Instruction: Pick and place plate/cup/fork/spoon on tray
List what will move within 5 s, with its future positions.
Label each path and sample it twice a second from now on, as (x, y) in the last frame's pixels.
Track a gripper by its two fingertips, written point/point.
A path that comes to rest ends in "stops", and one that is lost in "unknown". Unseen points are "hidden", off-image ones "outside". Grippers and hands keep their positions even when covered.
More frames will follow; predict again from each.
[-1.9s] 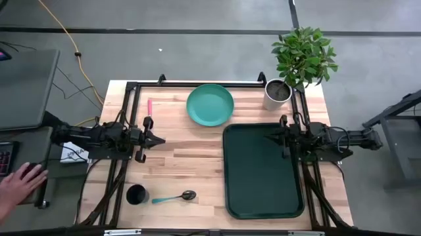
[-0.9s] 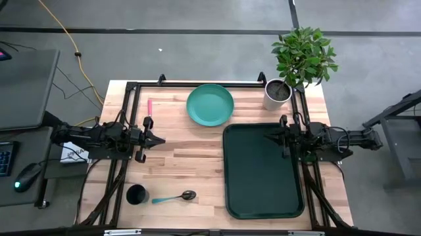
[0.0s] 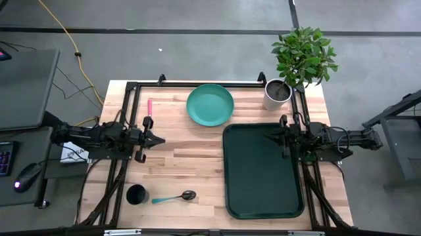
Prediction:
teal plate: (210, 105) (210, 105) (210, 105) (210, 105) (209, 104) (205, 97) (167, 96) (154, 100) (158, 104) stops
robot's left gripper: (165, 142)/(165, 142) (157, 108)/(157, 108) (190, 116)/(191, 117) (202, 117)/(202, 127) (204, 119)/(204, 128) (200, 117)/(200, 117) (173, 114)/(173, 114) (165, 118)/(165, 118) (166, 117)/(169, 120) (172, 118)/(177, 123) (202, 107)/(206, 113)

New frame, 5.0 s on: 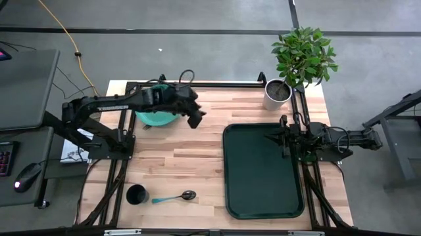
dark green tray: (262, 170) (262, 170) (262, 170) (262, 170) (262, 170) (262, 170) (262, 170) (259, 169) (252, 165) (245, 161) (244, 161)
robot's left gripper: (202, 107)/(206, 113) (200, 109)/(201, 115) (189, 107)/(188, 113) (186, 105)/(185, 111) stops
robot's right gripper: (264, 135)/(264, 135) (265, 132)/(265, 132) (281, 109)/(281, 109) (254, 124)/(254, 124) (262, 152)/(266, 151) (268, 161)/(273, 160) (273, 168)/(273, 168) (273, 171)/(273, 171) (269, 166)/(269, 166) (255, 157)/(255, 157) (265, 166)/(265, 166)

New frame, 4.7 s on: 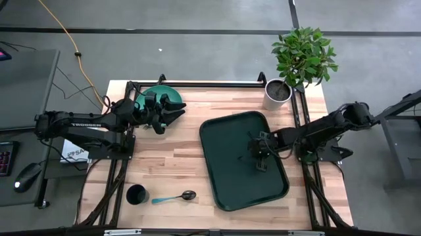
dark green tray: (244, 161) (244, 161) (244, 161) (242, 155) (234, 149) (228, 145) (228, 145) (225, 149) (224, 147) stops
robot's left gripper: (186, 105)/(185, 111) (186, 105)/(185, 110) (186, 105)/(185, 110) (186, 105)/(185, 110) (190, 104)/(190, 109) (205, 130)/(206, 133) (200, 142)/(200, 142) (197, 157)/(197, 157) (215, 171)/(215, 171) (203, 137)/(203, 137) (200, 146)/(200, 146)
robot's right gripper: (253, 157)/(253, 157) (266, 177)/(266, 177) (269, 177)/(269, 177) (270, 167)/(270, 167) (256, 152)/(256, 152) (259, 153)/(259, 153) (253, 166)/(253, 166) (261, 162)/(261, 162) (265, 142)/(265, 142) (255, 157)/(255, 157) (257, 169)/(257, 169)

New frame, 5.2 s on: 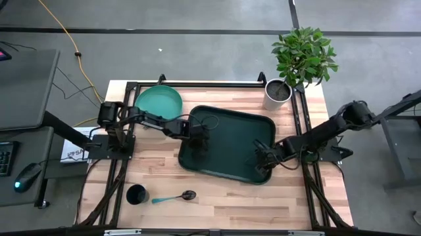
teal plate: (158, 106) (158, 106) (158, 106) (158, 106) (158, 106) (158, 106) (158, 107) (161, 98) (185, 94) (224, 127) (230, 140)
robot's left gripper: (200, 149)/(200, 149) (200, 161)/(200, 161) (202, 148)/(202, 148) (202, 146)/(202, 146) (176, 124)/(178, 128) (168, 117)/(174, 126) (166, 120)/(169, 127) (168, 112)/(168, 112) (185, 116)/(185, 116) (218, 150)/(218, 150) (220, 158)/(220, 158)
robot's right gripper: (260, 167)/(260, 167) (264, 158)/(264, 158) (264, 165)/(264, 165) (264, 161)/(264, 161) (254, 151)/(254, 151) (253, 149)/(253, 149) (252, 148)/(252, 148) (252, 147)/(252, 147) (255, 126)/(255, 126) (262, 117)/(262, 117) (259, 121)/(259, 121)

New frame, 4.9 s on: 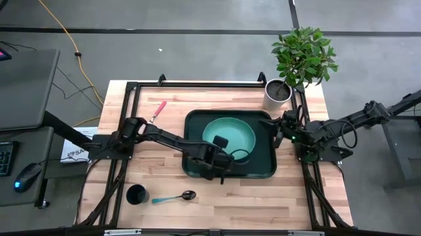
robot's left gripper: (220, 157)/(220, 157) (223, 163)/(222, 165) (224, 158)/(221, 165) (216, 140)/(214, 151) (202, 114)/(203, 123) (181, 109)/(179, 118) stops
robot's right gripper: (259, 120)/(259, 120) (259, 121)/(259, 121) (259, 120)/(259, 120) (260, 118)/(260, 118) (258, 119)/(258, 119) (255, 121)/(255, 121) (255, 122)/(255, 121) (257, 119)/(258, 115) (255, 120)/(256, 113) (258, 143)/(261, 140) (263, 142)/(263, 142)

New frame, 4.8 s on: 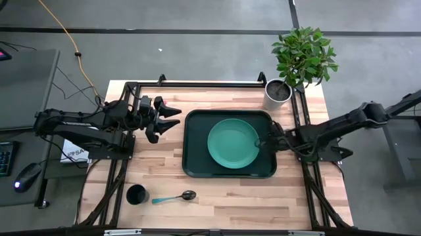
dark cup: (137, 195) (137, 195) (137, 195) (137, 195) (137, 195) (137, 195) (137, 195) (156, 181) (193, 156) (240, 129) (250, 124)
robot's left gripper: (181, 112)/(180, 121) (181, 112)/(180, 121) (182, 113)/(181, 122) (182, 116)/(182, 125) (183, 125)/(181, 136) (144, 173)/(139, 183) (141, 181)/(137, 190) (143, 185)/(142, 185) (191, 143)/(191, 143) (238, 118)/(238, 118) (249, 115)/(249, 115)
robot's right gripper: (264, 141)/(264, 141) (259, 142)/(259, 142) (254, 141)/(254, 141) (261, 121)/(261, 121) (267, 112)/(267, 112) (264, 114)/(264, 114) (263, 115)/(263, 115) (263, 116)/(263, 116) (265, 112)/(265, 112) (277, 103)/(277, 103) (274, 103)/(274, 103)

